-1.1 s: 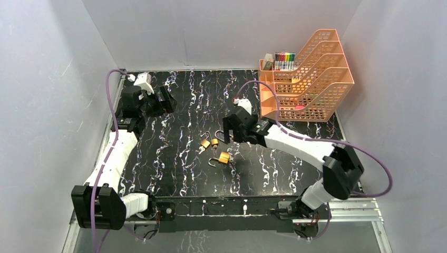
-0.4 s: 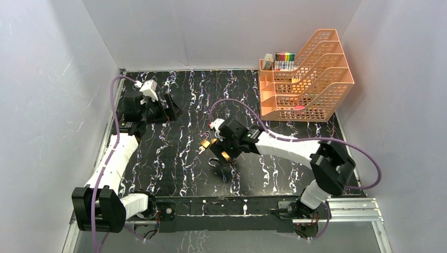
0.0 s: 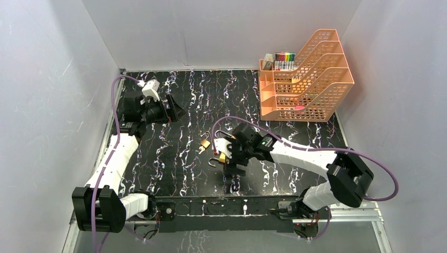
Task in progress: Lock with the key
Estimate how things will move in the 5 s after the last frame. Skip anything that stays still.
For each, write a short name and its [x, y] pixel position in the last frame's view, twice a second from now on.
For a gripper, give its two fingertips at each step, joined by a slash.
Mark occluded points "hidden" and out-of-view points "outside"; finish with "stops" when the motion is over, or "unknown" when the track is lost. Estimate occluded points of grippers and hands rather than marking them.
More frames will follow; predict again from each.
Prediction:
large brass padlock: [221, 159] [221, 159] [221, 159] [221, 159] hidden [220, 129] [221, 128] [224, 114] [225, 106] stops
robot's left gripper: [171, 114]/[186, 111] [172, 114]/[188, 112] [174, 115]/[188, 113] [174, 116]/[189, 114] [191, 117]/[199, 120] [210, 129]/[212, 132] [213, 130]/[213, 131] [216, 108]/[216, 109] [216, 100]/[216, 101] [216, 99]/[216, 100] [216, 93]/[216, 112]
robot's right gripper: [231, 173]/[231, 153] [220, 162]/[222, 145] [220, 163]/[225, 149] [220, 157]/[223, 149] [218, 135]/[222, 126] [217, 135]/[219, 127] [218, 133]/[224, 116] [232, 118]/[240, 97] [229, 116]/[232, 100] [227, 109]/[228, 101] [230, 106]/[230, 104]

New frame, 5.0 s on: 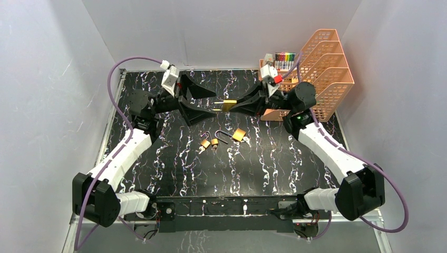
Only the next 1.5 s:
robot's left gripper: [216, 93]/[216, 112] [217, 109]/[211, 125] [216, 115]/[214, 119] [216, 118]/[216, 119]

